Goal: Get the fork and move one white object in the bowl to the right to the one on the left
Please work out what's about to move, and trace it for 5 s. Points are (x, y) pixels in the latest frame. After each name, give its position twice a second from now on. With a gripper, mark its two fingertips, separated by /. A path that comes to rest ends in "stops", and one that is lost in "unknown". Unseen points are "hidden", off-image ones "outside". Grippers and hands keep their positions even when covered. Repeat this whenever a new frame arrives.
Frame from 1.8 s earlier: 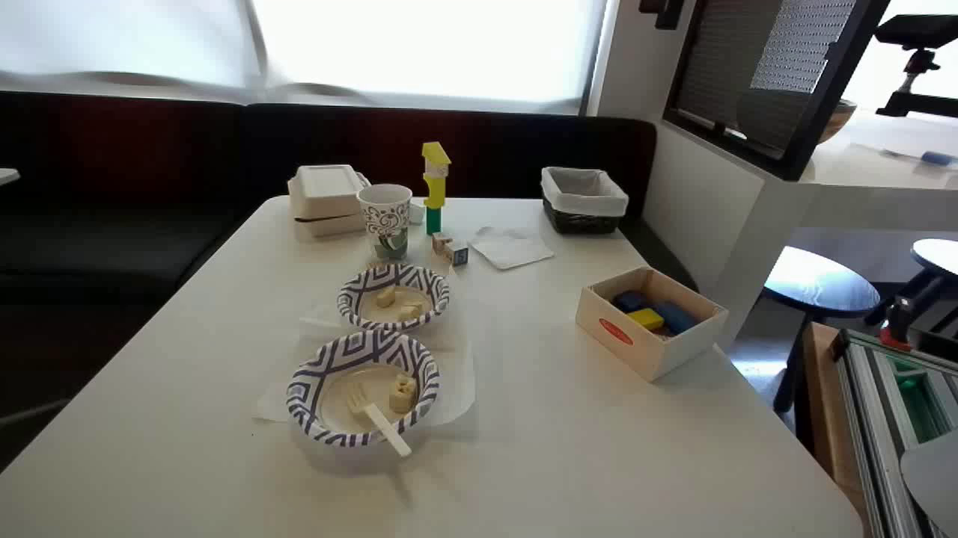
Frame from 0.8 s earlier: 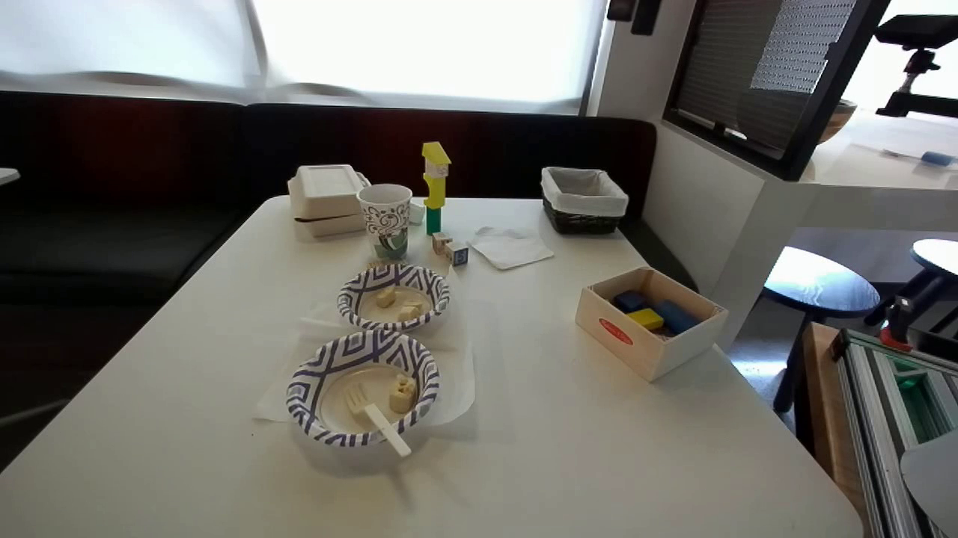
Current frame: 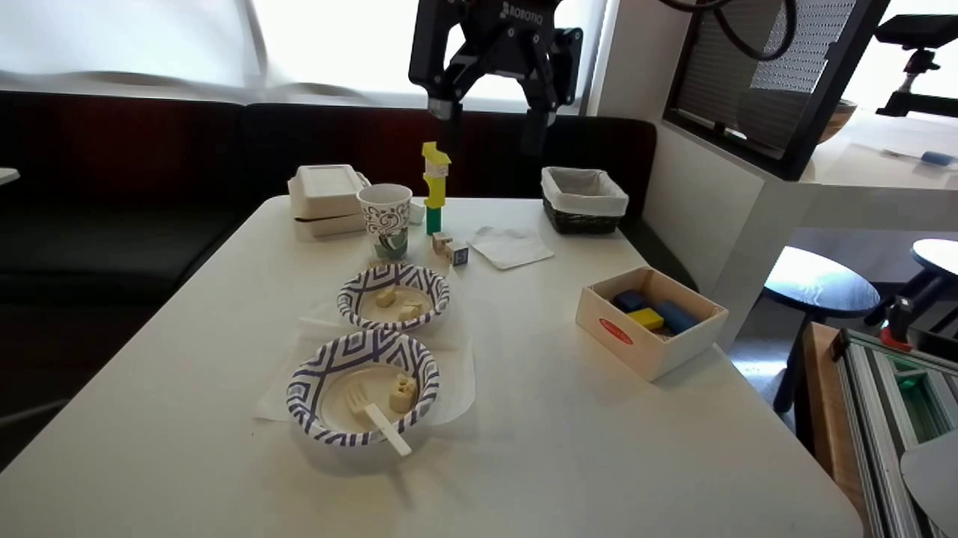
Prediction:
gripper: (527, 154)/(451, 154) (528, 144)/(452, 140) (485, 239)/(402, 255) (433, 304)/(347, 329) (409, 327)/(320, 358) (416, 348)/(334, 389) (392, 366)/(302, 405) (415, 372)/(330, 405) (397, 391)/(361, 405) (405, 388)/(355, 407) (403, 392)/(349, 411)

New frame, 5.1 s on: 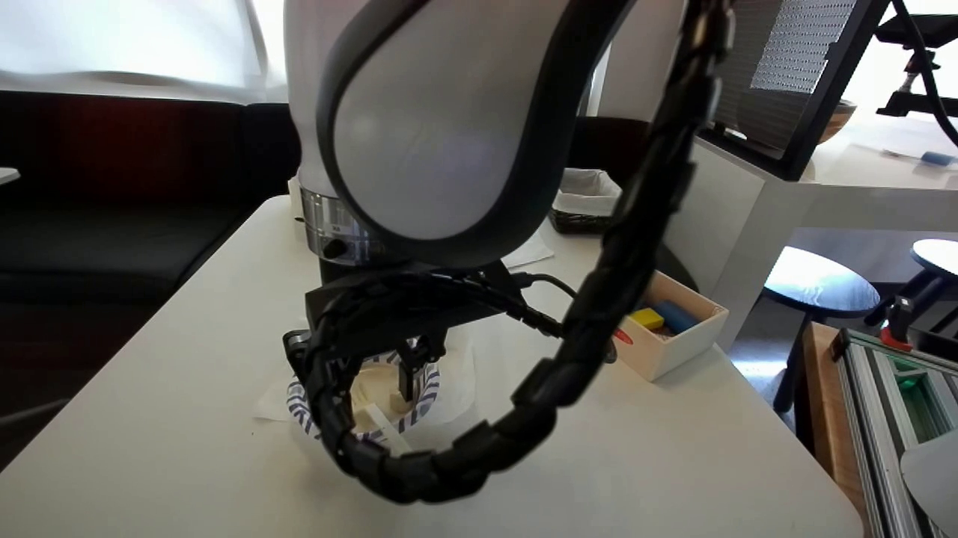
white plastic fork: (377, 418) (383, 418) (373, 393) (394, 362) (422, 322) (458, 268) (476, 236) (446, 262) (438, 267) (431, 272) (422, 279)
gripper: (403, 394)/(348, 414) (382, 409)/(368, 414) (367, 396)/(354, 401) (398, 361)/(385, 366) (439, 291)/(428, 294) (487, 224)/(478, 226) (487, 233)/(478, 236) (449, 259)/(440, 264) (451, 250)/(443, 254) (446, 251)/(438, 255) (434, 279)/(427, 283)

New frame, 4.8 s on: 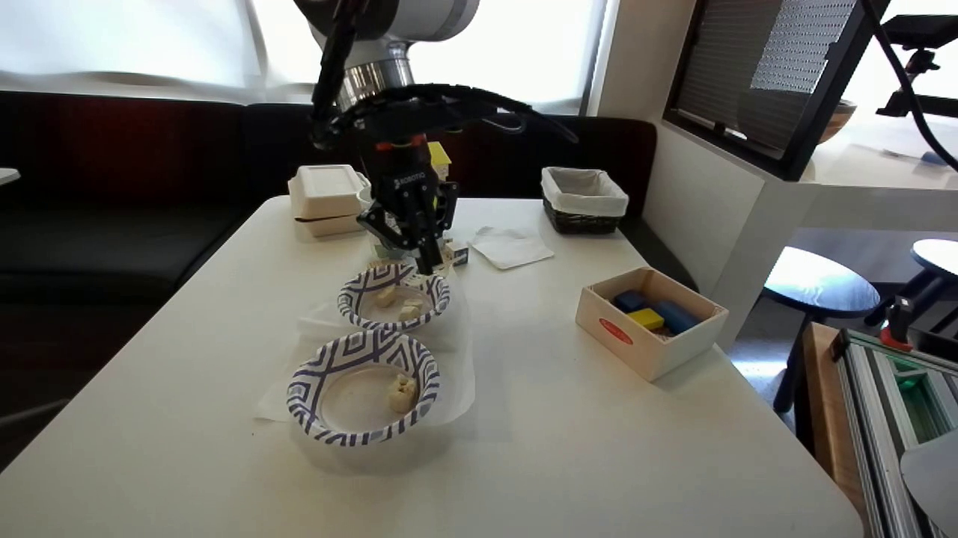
white plastic fork: (427, 275) (415, 285) (407, 286) (399, 287) (398, 278) (403, 259) (406, 256) (401, 266) (394, 269) stops
banana slice: (386, 297) (386, 297) (382, 293) (377, 289) (377, 288) (377, 288) (377, 288) (377, 288) (373, 287) stops
gripper: (436, 268)/(429, 272) (425, 284)/(418, 288) (410, 286)/(403, 289) (404, 286)/(397, 290) (400, 279)/(392, 283) (416, 256)/(408, 259) (416, 256)/(409, 260) (404, 265)/(397, 268) (400, 269)/(393, 272) stops

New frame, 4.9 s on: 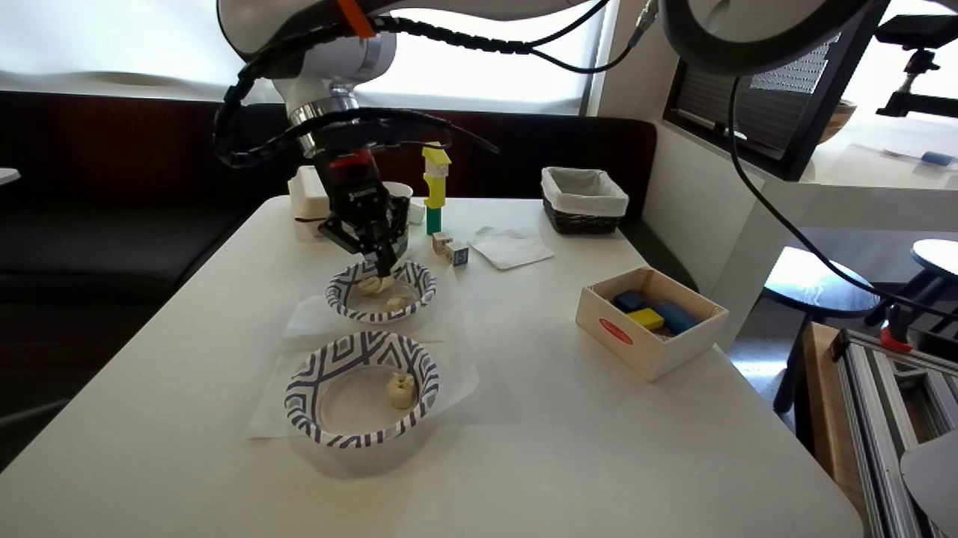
white plastic fork: (389, 269) (387, 265) (384, 261) (382, 257) (386, 257) (390, 260) (386, 263) (375, 263) (363, 266) (351, 267) (341, 267)
banana slice: (368, 285) (368, 285) (368, 285) (368, 285) (368, 285) (368, 285) (366, 284) (355, 277) (341, 273) (327, 269) (315, 266)
blue patterned paper bowl: (380, 291) (380, 291) (380, 291) (380, 291) (380, 291) (380, 291) (377, 291) (365, 287) (349, 281) (333, 275) (320, 271)
gripper: (395, 272)/(388, 275) (386, 268)/(379, 271) (381, 262)/(373, 265) (382, 261)/(374, 264) (387, 261)/(379, 263) (394, 263)/(386, 265) (387, 269)/(379, 271) (377, 268)/(369, 270) (366, 268)/(359, 270) (351, 270)/(343, 272) (337, 268)/(330, 270)

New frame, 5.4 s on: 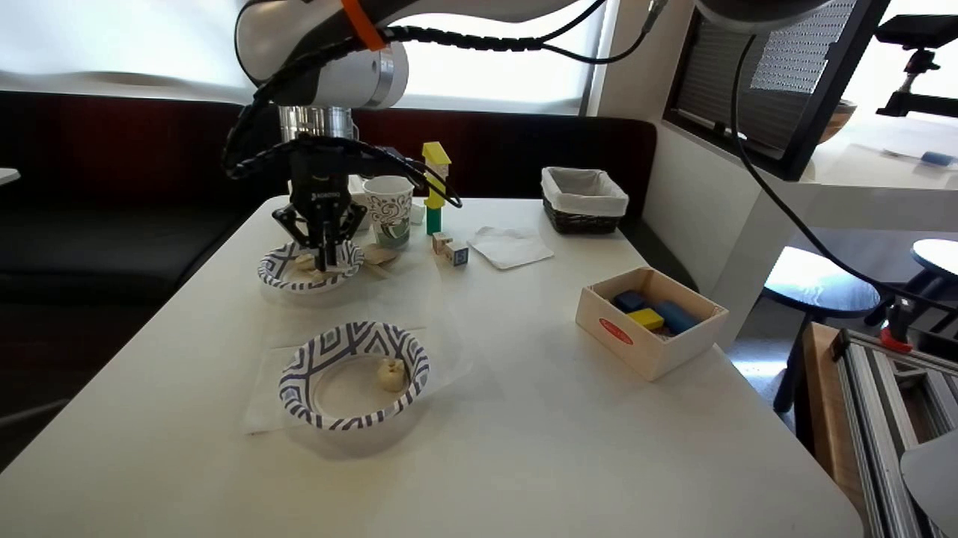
white plastic fork: (334, 267) (335, 264) (336, 260) (341, 261) (363, 281) (388, 307) (395, 319) (402, 331) (398, 330) (391, 334) (386, 346)
banana slice: (305, 263) (306, 259) (306, 254) (308, 256) (318, 285) (335, 319) (341, 337) (348, 354) (348, 357) (343, 365) (338, 379)
gripper: (331, 267)/(323, 269) (335, 268)/(328, 270) (339, 262)/(331, 264) (343, 256)/(336, 258) (361, 282)/(355, 286) (394, 310)/(391, 316) (399, 317)/(398, 322) (402, 331)/(401, 337) (402, 330)/(403, 336) (386, 336)/(389, 342) (380, 338)/(386, 349)

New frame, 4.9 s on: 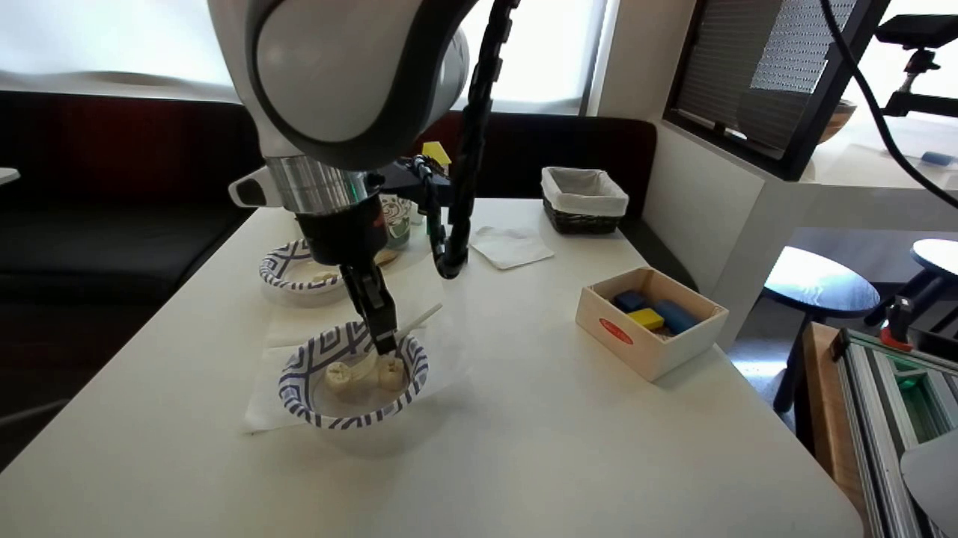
gripper: (383, 341)/(387, 349) (338, 297)/(349, 330) (363, 250)/(347, 289) (384, 230)/(355, 266) (345, 183)/(320, 218) (294, 172)/(257, 202) (290, 163)/(253, 192) (302, 189)/(265, 217) (290, 204)/(247, 226) (292, 219)/(247, 240) (296, 226)/(252, 247)

